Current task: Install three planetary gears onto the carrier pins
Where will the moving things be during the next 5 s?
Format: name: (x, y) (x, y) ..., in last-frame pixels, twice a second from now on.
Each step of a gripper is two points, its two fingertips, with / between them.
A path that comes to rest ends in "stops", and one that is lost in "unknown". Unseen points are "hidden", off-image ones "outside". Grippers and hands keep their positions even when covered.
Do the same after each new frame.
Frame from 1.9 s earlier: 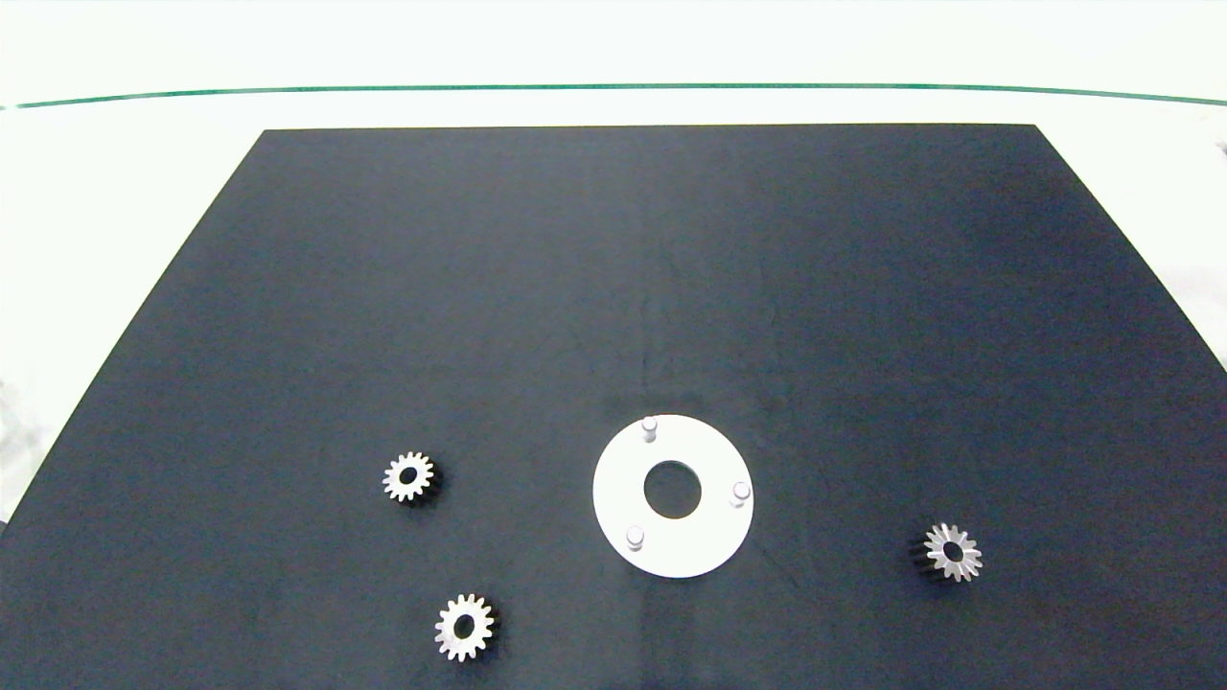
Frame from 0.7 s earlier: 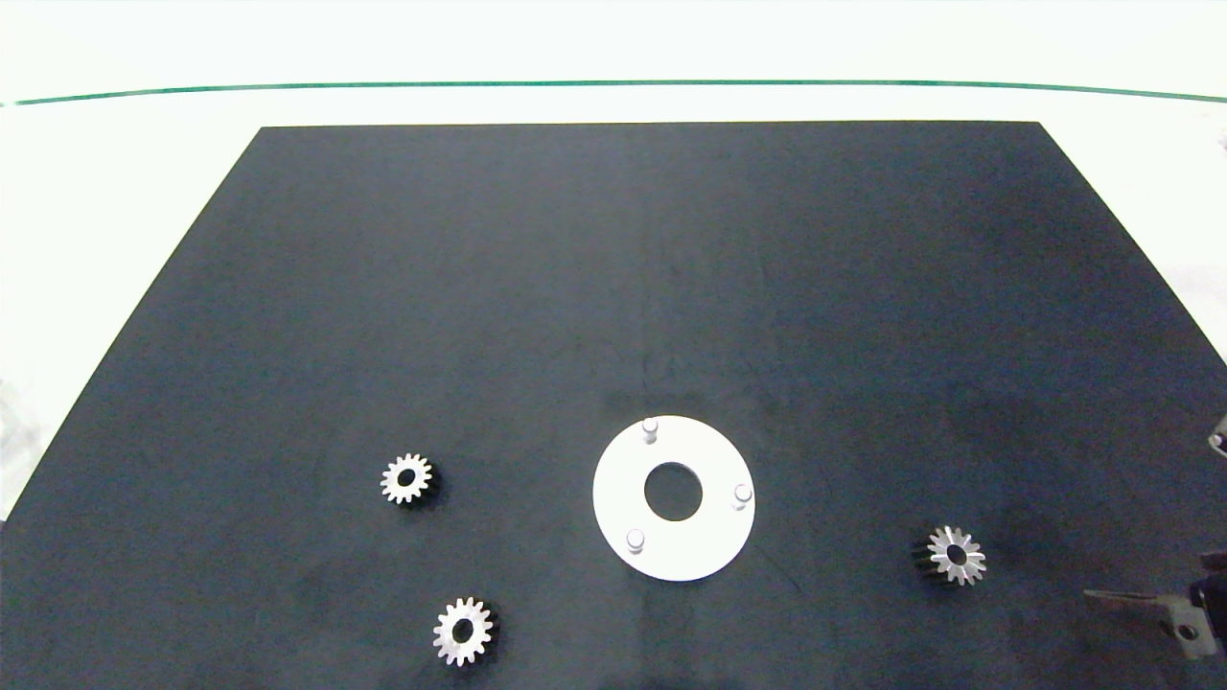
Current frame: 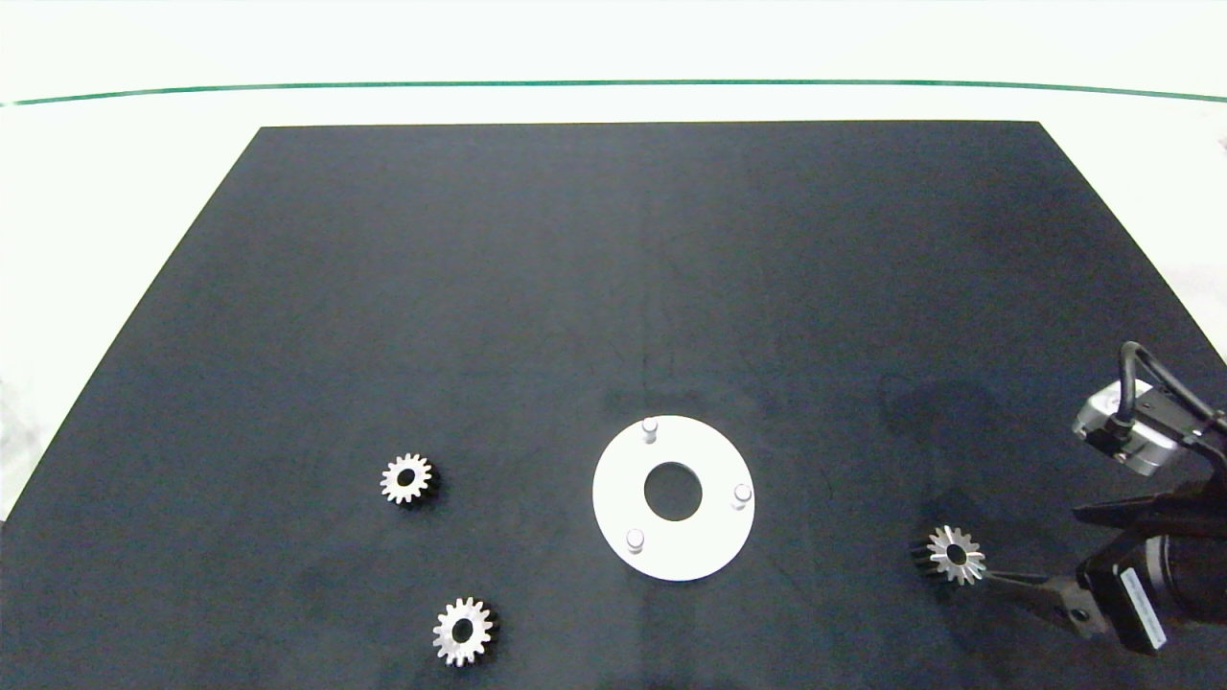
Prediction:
small silver gear: (953, 556) (953, 556) (953, 556) (953, 556) (952, 556) (949, 554) (949, 552) (951, 549) (912, 518) (863, 483) (805, 482)
robot's right gripper: (997, 568)/(1090, 507) (935, 569)/(1018, 504) (916, 577)/(995, 508) (922, 572)/(988, 515) (929, 567)/(984, 519) (927, 555)/(969, 520) (930, 553)/(960, 527) (935, 550)/(953, 534) (920, 508)/(938, 491) (854, 482)/(870, 463) (795, 480)/(811, 461)

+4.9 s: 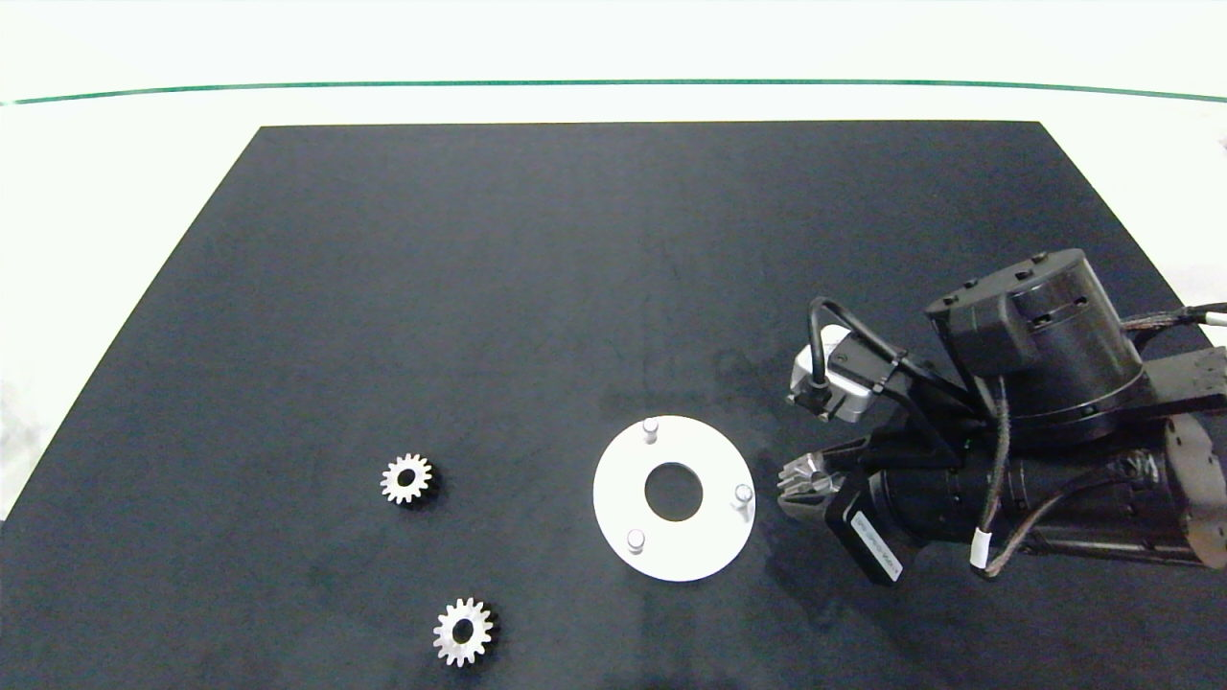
small silver gear: (809, 483) (775, 476) (764, 482) (756, 488) (752, 492) (751, 496) (757, 506) (763, 516) (785, 535) (852, 578) (874, 592)
robot's right gripper: (801, 481)/(817, 462) (768, 476)/(783, 457) (749, 493)/(764, 473) (743, 482)/(758, 463) (738, 492)/(753, 473) (745, 505)/(761, 485) (751, 519)/(765, 498) (758, 524)/(772, 502) (733, 567)/(797, 470) (728, 558)/(793, 463) (764, 586)/(826, 481)

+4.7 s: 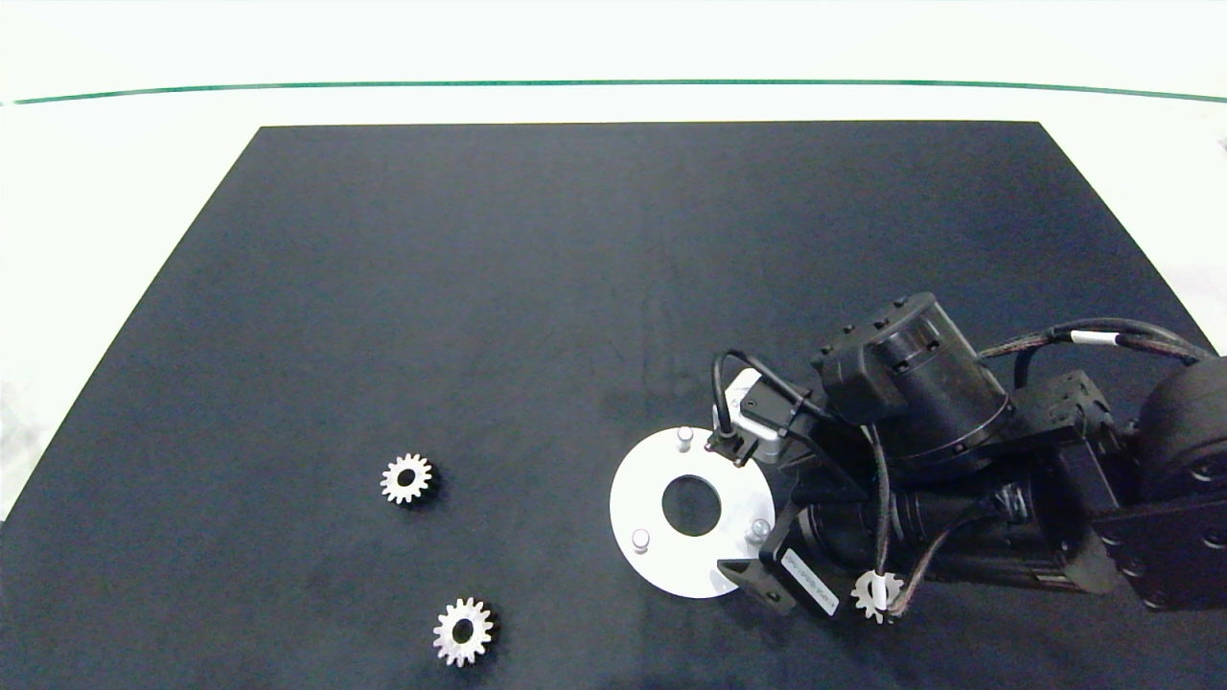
small silver gear: (874, 592) (874, 591) (874, 590) (874, 590) (874, 590) (874, 590) (874, 590) (874, 590) (874, 588) (874, 587) (874, 564)
robot's right gripper: (727, 556)/(793, 460) (797, 603)/(858, 492) (833, 603)/(905, 501) (849, 623)/(922, 527) (843, 620)/(918, 530) (840, 614)/(904, 538) (840, 597)/(895, 539) (845, 599)/(888, 553) (849, 586)/(879, 553) (856, 583)/(875, 563) (857, 555)/(875, 536)

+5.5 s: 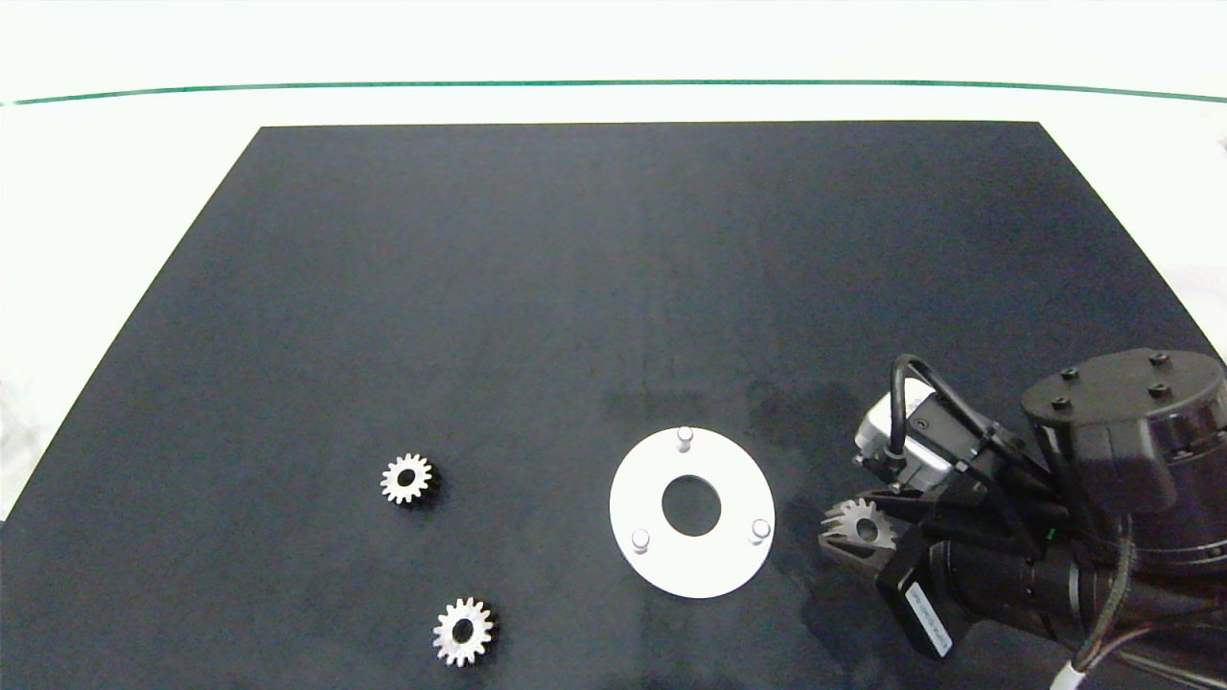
small silver gear: (861, 531) (813, 527) (777, 529) (764, 531) (762, 527) (761, 518) stops
robot's left gripper: outside outside outside outside outside outside outside outside outside outside (95, 674)/outside
robot's right gripper: (842, 522)/(861, 503) (798, 528)/(816, 507) (759, 525)/(777, 505) (749, 528)/(767, 508) (759, 519)/(777, 500) (759, 511)/(777, 493) (747, 496)/(765, 479) (713, 530)/(795, 453) (722, 541)/(805, 466) (800, 535)/(898, 461) (989, 540)/(1102, 462)

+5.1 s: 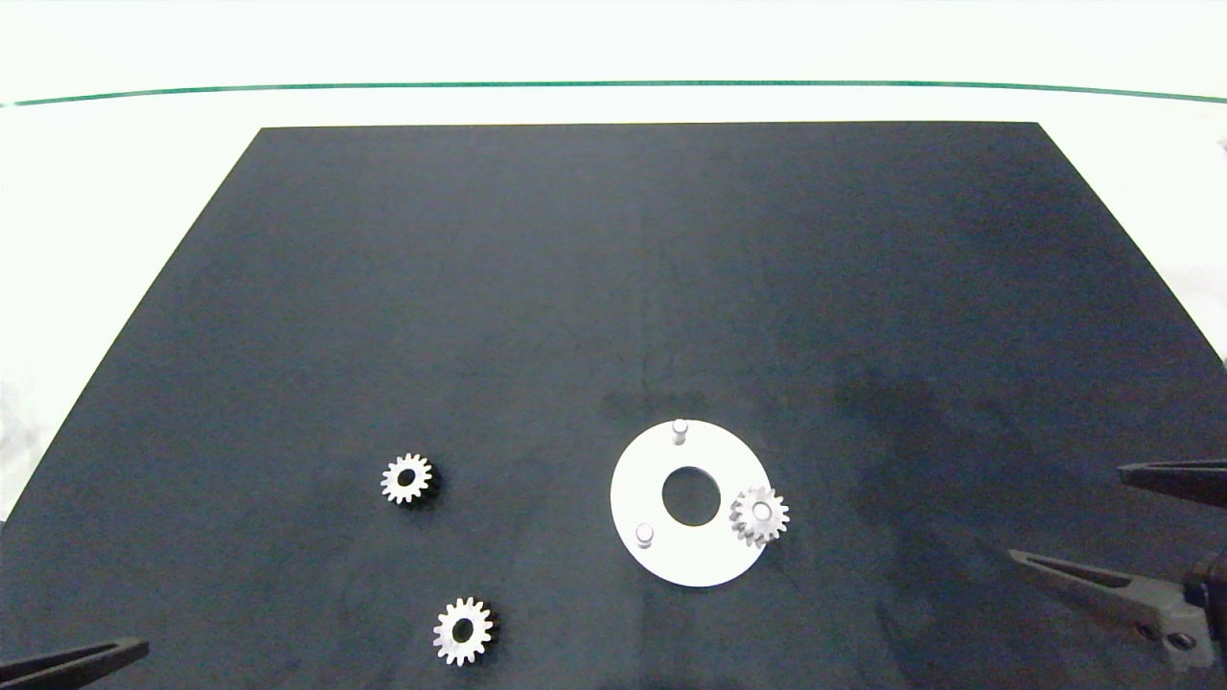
robot's left gripper: (138, 657)/outside (180, 658)/outside (220, 634)/outside (294, 593)/outside (384, 600)/outside (436, 587)/outside (445, 578)/outside (456, 577)/outside (459, 588)/outside (471, 596)/(508, 682) (463, 617)/(489, 683)
robot's right gripper: (1020, 540)/(1134, 463) (1051, 534)/(1168, 460) (1062, 532)/(1179, 457) (1110, 530)/outside (1129, 524)/outside (1160, 534)/outside (1167, 541)/outside (1165, 550)/outside (1162, 556)/outside stops

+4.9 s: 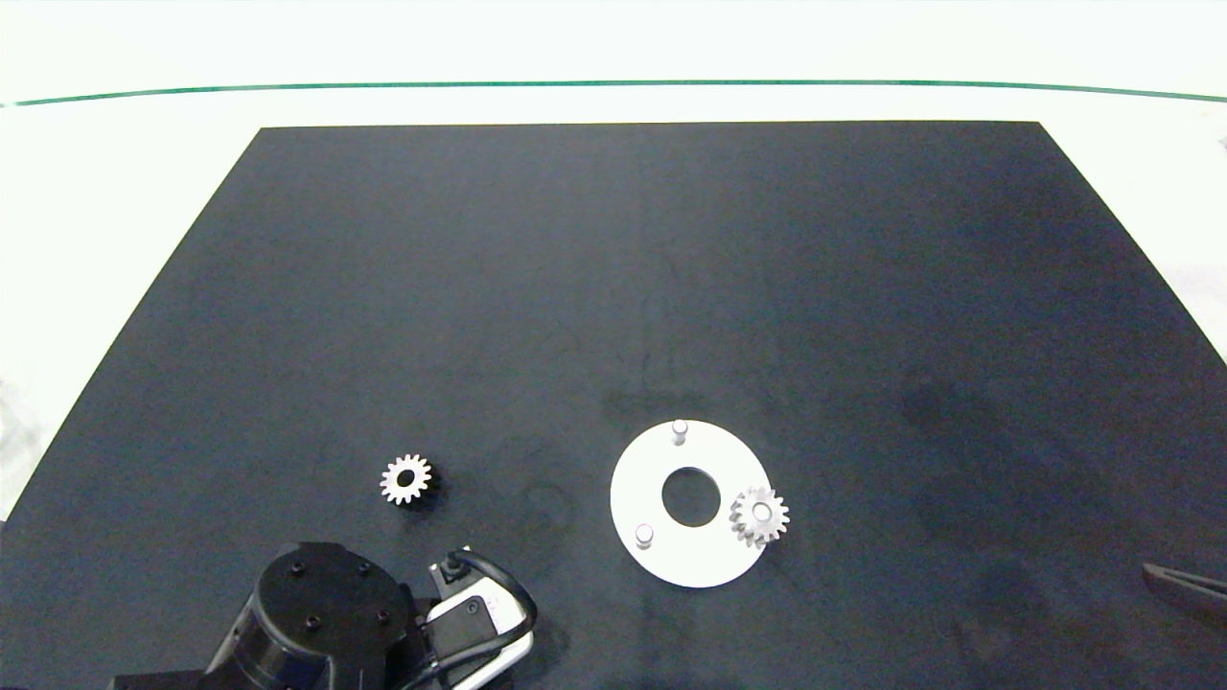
robot's left gripper: (467, 613)/(495, 682) (464, 614)/(484, 663) (466, 630)/(478, 658) (467, 627)/(478, 653) (479, 622)/(489, 649) (495, 583)/(506, 611) (564, 578)/(576, 607) (618, 566)/(632, 593) (636, 544)/(649, 570) (651, 535)/(664, 561) (659, 523)/(672, 548)
robot's right gripper: (1161, 558)/outside (1161, 558)/outside (1162, 560)/outside (1166, 561)/outside (1191, 577)/outside outside outside outside outside stops

